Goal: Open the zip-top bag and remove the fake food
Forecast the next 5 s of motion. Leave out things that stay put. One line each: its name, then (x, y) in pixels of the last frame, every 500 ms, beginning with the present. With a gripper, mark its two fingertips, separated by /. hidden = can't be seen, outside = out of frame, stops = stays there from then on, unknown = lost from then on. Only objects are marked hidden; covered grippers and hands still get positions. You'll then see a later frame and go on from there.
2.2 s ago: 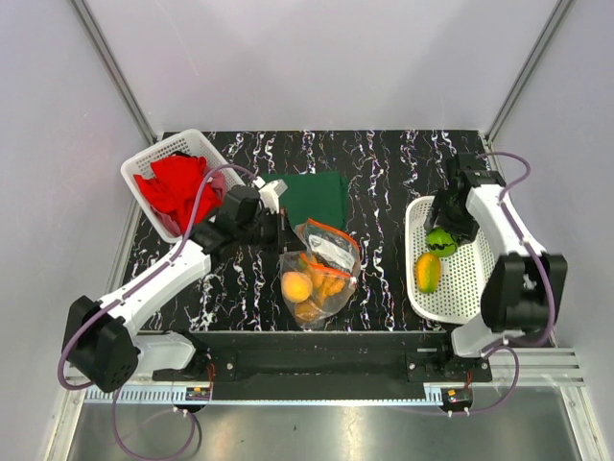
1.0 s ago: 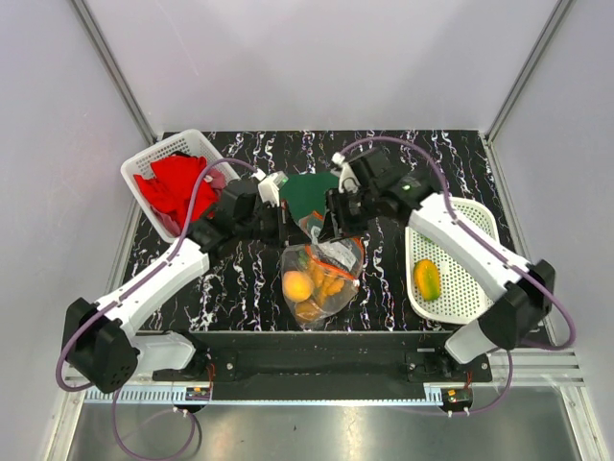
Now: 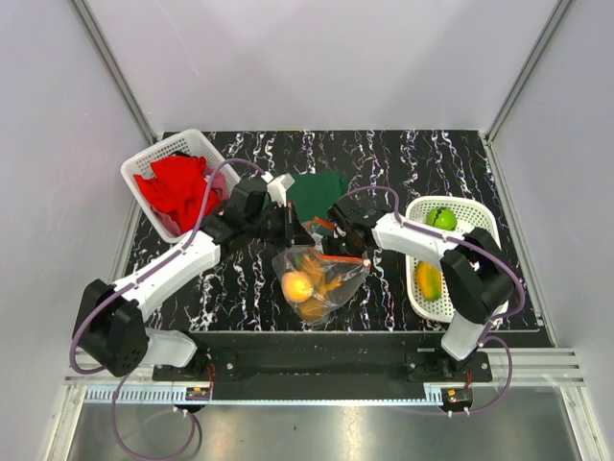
clear zip-top bag with orange zipper: (319, 274) (318, 275) (315, 277) (331, 262) (333, 254) (326, 252) (342, 267) (340, 256) (327, 248) stops
knobbly orange toy ginger: (319, 276) (316, 274) (309, 271) (319, 256) (330, 245) (337, 239) (369, 223) (372, 201) (369, 189) (434, 233) (444, 248)
round orange toy peach: (297, 286) (295, 287) (292, 289) (317, 278) (322, 270) (313, 271) (337, 284) (330, 272) (311, 265) (309, 267) (309, 269)
brown toy kiwi: (311, 308) (309, 311) (307, 314) (333, 300) (338, 291) (331, 290) (339, 311) (336, 298) (318, 291) stops
dark toy mangosteen with green cap: hidden hidden hidden hidden hidden (308, 251) (342, 264) (330, 250) (313, 242) (310, 244) (309, 246)
robot's left gripper: (314, 242)/(314, 242) (319, 246)/(319, 246) (318, 246)/(318, 246) (316, 236)/(316, 236) (324, 242)/(324, 242) (320, 240)/(320, 240) (304, 238)/(304, 238) (306, 227)/(306, 227) (305, 225)/(305, 225) (300, 229)/(300, 229) (304, 231)/(304, 231)
robot's right gripper: (327, 282)/(341, 282) (322, 281)/(336, 282) (326, 272)/(328, 272) (334, 250)/(335, 250) (328, 241)/(330, 241) (341, 237)/(343, 237) (396, 227)/(397, 227) (382, 206)/(383, 206) (382, 188)/(384, 188) (449, 244)/(452, 245) (423, 227)/(449, 234)

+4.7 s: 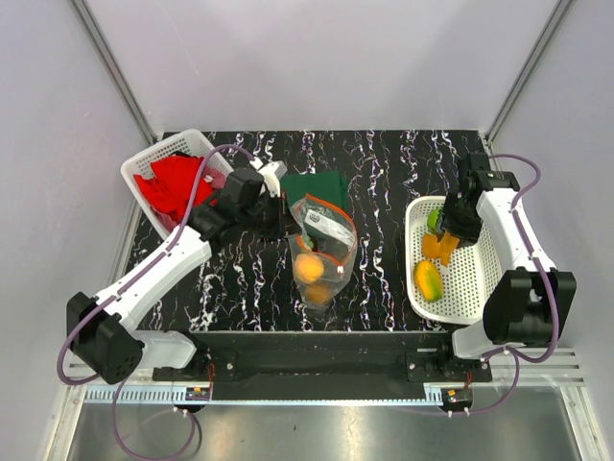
clear zip-top bag with orange zipper: (323, 250) (325, 252) (325, 254) (347, 250) (358, 250) (355, 252) (349, 254) (346, 255) (352, 254) (356, 252) (349, 252)
round orange toy peach: (308, 268) (309, 269) (311, 270) (328, 263) (345, 263) (348, 263) (338, 261) (336, 261) (338, 245) (340, 237) (355, 231)
brown toy kiwi: (318, 293) (318, 295) (319, 297) (330, 289) (347, 285) (354, 285) (348, 282) (345, 283) (362, 280) (367, 281) (356, 283)
dark toy mangosteen with green cap: (309, 245) (310, 246) (309, 249) (329, 239) (345, 239) hidden hidden hidden hidden hidden hidden
robot's left gripper: (301, 230)/(301, 230) (305, 231)/(305, 231) (310, 229)/(310, 229) (336, 220)/(336, 220) (337, 225)/(337, 225) (323, 229)/(323, 229) (322, 229)/(322, 229) (317, 236)/(317, 236) (313, 235)/(313, 235) (312, 236)/(312, 236) (329, 245)/(329, 245)
robot's right gripper: (441, 241)/(457, 246) (381, 209)/(401, 211) (314, 231)/(316, 231) (339, 256)/(342, 256) (349, 258)/(356, 258) (339, 261)/(356, 260) (329, 260)/(353, 258) (331, 259)/(345, 257) (332, 248)/(352, 246) (335, 241)/(355, 239) (326, 239)/(346, 243)

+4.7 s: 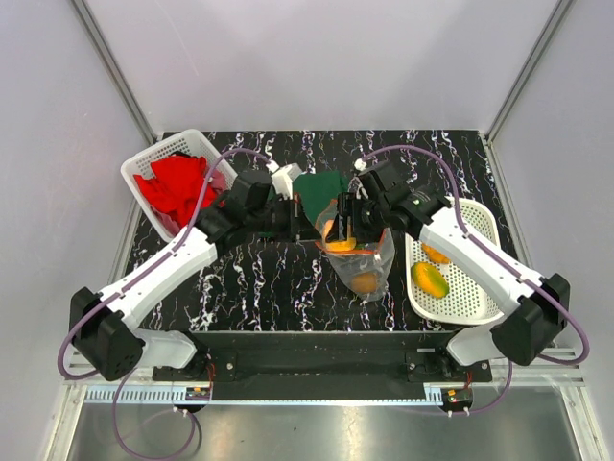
clear zip-top bag with orange zipper: (356, 252) (345, 252) (334, 253) (332, 253) (335, 253) (337, 253) (337, 256) (336, 263) (333, 267) (327, 268) (323, 267)
knobbly orange toy ginger: (446, 251) (446, 251) (446, 251) (450, 253) (457, 257) (459, 256) (459, 256) hidden (459, 256) stops
round orange toy peach: (340, 236) (365, 227) (390, 218) (433, 242) (426, 250) (425, 253) (424, 253) (423, 254) hidden hidden hidden
brown toy kiwi: (365, 282) (351, 284) (337, 286) (334, 286) (333, 285) (333, 285) (334, 286) (333, 289) hidden hidden hidden
robot's left gripper: (321, 237)/(321, 237) (322, 243)/(322, 243) (305, 236)/(305, 236) (305, 234)/(305, 234) (310, 237)/(310, 237) (314, 233)/(314, 233) (318, 234)/(318, 234) (318, 242)/(318, 242) (315, 252)/(315, 252) (308, 261)/(308, 261) (306, 263)/(306, 263)
robot's right gripper: (331, 240)/(352, 241) (330, 238)/(351, 242) (364, 226)/(386, 227) (426, 241)/(447, 250) (419, 244)/(448, 254) (361, 223)/(379, 222) (329, 247)/(336, 246) (334, 277)/(340, 276) (324, 289)/(340, 286) (315, 292)/(334, 288) (313, 283)/(330, 279)

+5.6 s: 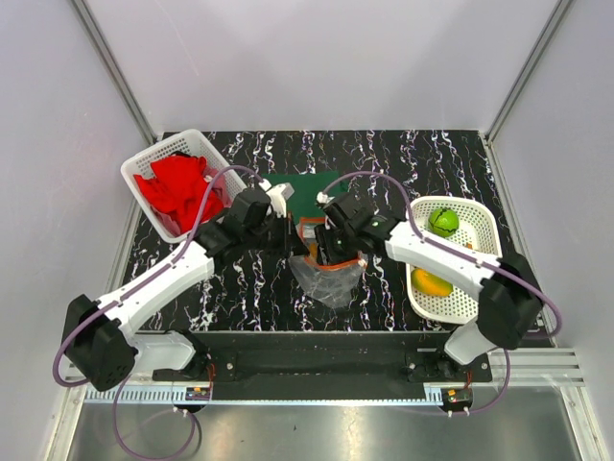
clear zip-top bag with orange zipper: (327, 263) (341, 270) (343, 262) (339, 257) (340, 255) (343, 256) (344, 259) (348, 262) stops
brown toy kiwi: (318, 250) (319, 226) (319, 212) (427, 225) (452, 259) (456, 272) (452, 274) stops
dark toy mangosteen with green cap: hidden (342, 261) (335, 254) (332, 251) (331, 250) (332, 249) (331, 250) (331, 252) (326, 254) stops
robot's left gripper: (308, 252)/(308, 252) (311, 250)/(311, 250) (314, 243)/(314, 243) (308, 238)/(308, 238) (316, 234)/(316, 234) (320, 233)/(320, 233) (322, 237)/(322, 237) (328, 238)/(328, 238) (299, 229)/(311, 228) (297, 238)/(302, 236) (323, 239)/(329, 238)
robot's right gripper: (319, 268)/(329, 265) (322, 245)/(333, 243) (318, 229)/(329, 227) (420, 238)/(432, 243) (439, 257)/(459, 272) (410, 228)/(433, 237) (331, 226)/(337, 226) (331, 244)/(331, 244) (333, 254)/(333, 254) (332, 252)/(339, 252) (324, 254)/(340, 254)

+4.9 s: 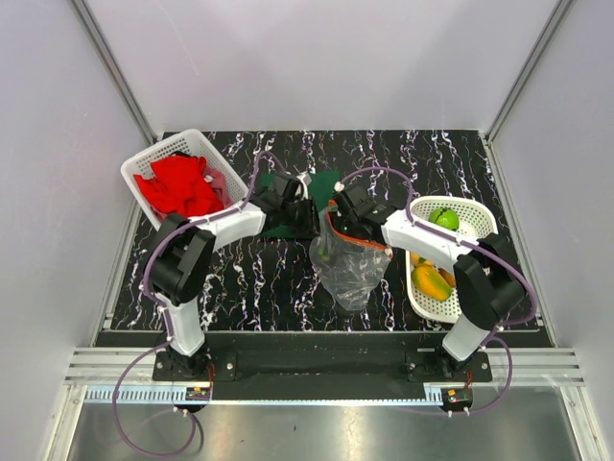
clear zip-top bag with orange zipper: (349, 261) (347, 264) (344, 265) (348, 267) (349, 269) (351, 267) (355, 270) (355, 273) (352, 271) (331, 266) (317, 261)
dark toy mangosteen with green cap: (324, 256) (325, 264) (326, 267) (330, 266) (336, 260) (338, 262) (347, 246) (349, 237) (355, 239) (423, 230) (446, 244)
robot's left gripper: (321, 235)/(326, 234) (321, 249)/(326, 248) (317, 251)/(323, 249) (296, 236)/(313, 233) (311, 245)/(323, 243) (322, 240)/(331, 236) (327, 241)/(327, 241) (332, 251)/(332, 251) (323, 253)/(323, 253) (299, 251)/(299, 251) (280, 249)/(280, 249)
robot's right gripper: (326, 253)/(340, 253) (318, 261)/(334, 261) (315, 268)/(335, 269) (322, 266)/(340, 266) (327, 260)/(345, 260) (327, 260)/(346, 260) (340, 264)/(359, 262) (335, 241)/(356, 242) (342, 238)/(363, 239) (411, 216)/(434, 221) (439, 244)/(463, 247)

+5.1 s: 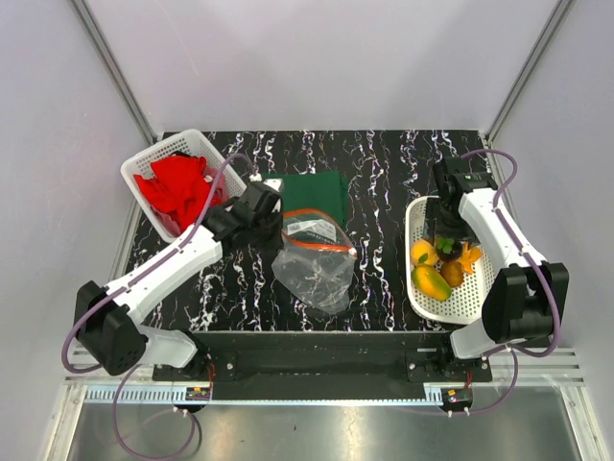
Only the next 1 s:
clear zip-top bag with orange zipper: (315, 260) (343, 261) (361, 269)
brown toy kiwi: (452, 274) (470, 298) (472, 306)
dark toy mangosteen with green cap: (448, 248) (469, 269) (472, 281)
robot's left gripper: (283, 246)/(283, 246) (327, 238)/(327, 238) (322, 227)/(346, 236)
robot's right gripper: (436, 244)/(468, 247) (426, 215)/(460, 225) (412, 203)/(444, 216)

